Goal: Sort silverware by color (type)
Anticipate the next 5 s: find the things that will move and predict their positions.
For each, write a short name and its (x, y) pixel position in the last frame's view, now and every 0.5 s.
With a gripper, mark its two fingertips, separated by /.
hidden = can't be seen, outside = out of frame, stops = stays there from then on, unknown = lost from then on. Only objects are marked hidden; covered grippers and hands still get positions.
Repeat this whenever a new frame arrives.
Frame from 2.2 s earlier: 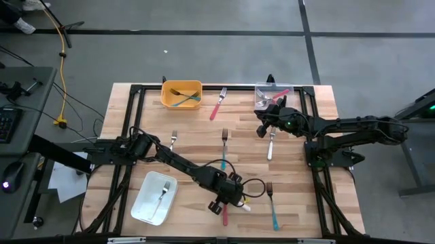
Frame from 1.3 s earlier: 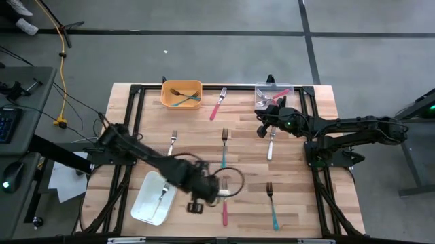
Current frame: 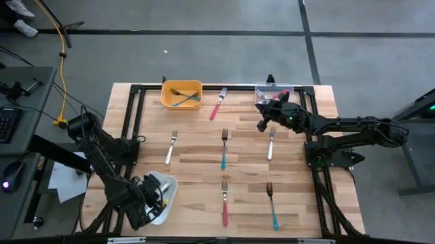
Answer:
teal-handled dark fork: (224, 149) (224, 149) (224, 149) (224, 149) (224, 149) (224, 149) (224, 149) (217, 145) (211, 132) (209, 131) (206, 128)
robot's left gripper: (157, 194)/(158, 196) (161, 187)/(163, 191) (190, 174)/(190, 174) (209, 154)/(209, 154) (214, 152)/(214, 152) (214, 151)/(214, 151) (214, 151)/(214, 151) (214, 147)/(214, 148) (209, 132)/(212, 137) (211, 125)/(214, 129) (211, 125)/(212, 126)
robot's right gripper: (255, 105)/(255, 105) (254, 103)/(254, 102) (253, 109)/(253, 108) (246, 124)/(249, 121) (232, 132)/(236, 126) (224, 134)/(227, 129) (223, 135)/(224, 132) (219, 127)/(219, 127) (218, 115)/(218, 115) stops

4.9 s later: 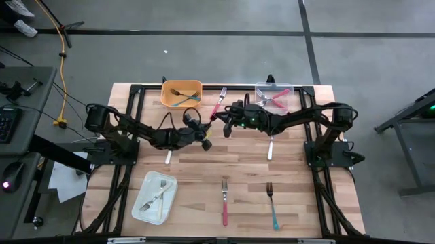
teal-handled dark fork: (208, 131) (200, 116) (188, 87) (186, 91) (184, 94) (182, 97) (182, 96) (182, 96) (184, 97) hidden (184, 97)
robot's left gripper: (212, 126)/(212, 126) (204, 112)/(204, 112) (192, 85)/(192, 85) (183, 83)/(183, 83) (184, 94)/(184, 94) (184, 96)/(184, 96) (185, 92)/(185, 93) (183, 93)/(184, 94) (180, 91)/(181, 93) (196, 94)/(196, 94) (207, 119)/(207, 119)
robot's right gripper: (215, 115)/(215, 115) (215, 115)/(218, 111) (217, 113)/(220, 109) (217, 113)/(220, 110) (217, 114)/(220, 110) (217, 114)/(220, 110) (217, 114)/(220, 110) (217, 114)/(219, 110) (217, 115)/(220, 110) (228, 119)/(229, 117) (250, 143)/(251, 142)

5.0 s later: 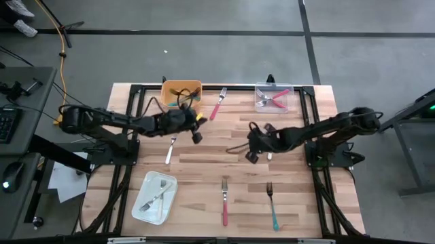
white-handled fork: (171, 147) (171, 147) (171, 147) (171, 147) (171, 147) (171, 147) (170, 146) (165, 155) (159, 166) (154, 176) (154, 186)
robot's left gripper: (207, 119)/(207, 119) (208, 132)/(208, 132) (208, 132)/(209, 132) (192, 142)/(192, 144) (173, 143)/(176, 147) (171, 143)/(174, 146) (169, 142)/(172, 146) (173, 149)/(173, 149) (175, 156)/(175, 156) (158, 186)/(158, 186) (157, 183)/(157, 183)
robot's right gripper: (250, 143)/(251, 142) (273, 143)/(276, 141) (269, 141)/(274, 138) (258, 135)/(262, 132) (238, 120)/(238, 120) (233, 108)/(233, 108) stops

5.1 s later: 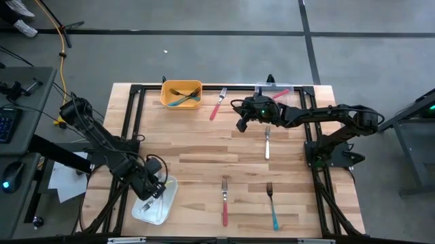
white-handled fork: (154, 188) (157, 200) stops
pink-handled fork: (225, 203) (225, 203) (225, 203) (225, 203) (225, 203) (225, 203) (225, 203) (223, 206) (228, 184) (231, 171) (233, 169)
robot's left gripper: (156, 183)/(156, 183) (162, 184)/(163, 186) (188, 184)/(188, 184) (198, 170)/(198, 170) (214, 171)/(214, 175) (222, 177)/(222, 182) (226, 181)/(226, 185) (222, 185)/(222, 185) (226, 164)/(226, 164) (227, 155)/(227, 155) (228, 154)/(228, 154)
robot's right gripper: (233, 109)/(233, 109) (237, 123)/(237, 122) (254, 151)/(256, 147) (263, 167)/(266, 163) (258, 168)/(260, 163) (258, 167)/(260, 162) (258, 167)/(260, 162) (258, 167)/(259, 162) (248, 169)/(249, 165) (232, 171)/(235, 161) (226, 169)/(227, 164)

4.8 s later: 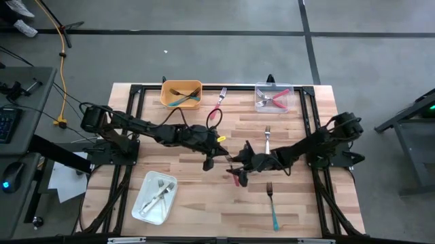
pink-handled fork: (233, 169) hidden hidden (273, 100) stops
robot's left gripper: (228, 154)/(228, 154) (226, 154)/(226, 154) (214, 146)/(214, 150) (208, 145)/(208, 149) stops
robot's right gripper: (226, 170)/(228, 162) (228, 165)/(228, 163) (249, 126)/(249, 125) (270, 94)/(271, 93) (269, 96)/(270, 95) (273, 94)/(275, 90) (256, 107)/(256, 107) (258, 130)/(258, 130) (268, 172)/(269, 170) (271, 197)/(274, 194) (271, 201)/(274, 198)

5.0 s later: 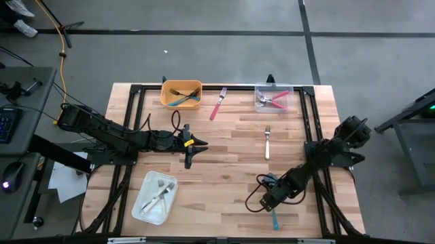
teal-handled dark fork: (273, 206) (273, 196) (245, 144) (228, 127) (226, 127) (225, 127) (224, 126) (213, 119) (191, 94) (184, 92) (183, 96)
robot's left gripper: (208, 145)/(208, 148) (209, 146)/(210, 149) (214, 148)/(215, 151) (220, 133)/(223, 141) (224, 125)/(227, 133) (226, 123)/(228, 128) (227, 125)/(228, 125) (221, 118)/(221, 118) (188, 97)/(188, 97) (182, 94)/(182, 94) (180, 94)/(180, 94)
robot's right gripper: (271, 201)/(274, 198) (265, 191)/(265, 190) (241, 143)/(242, 143) (226, 124)/(226, 124) (224, 123)/(224, 123) (223, 123)/(223, 123) (223, 124)/(223, 123) (224, 120)/(227, 115) (227, 121)/(231, 115) stops

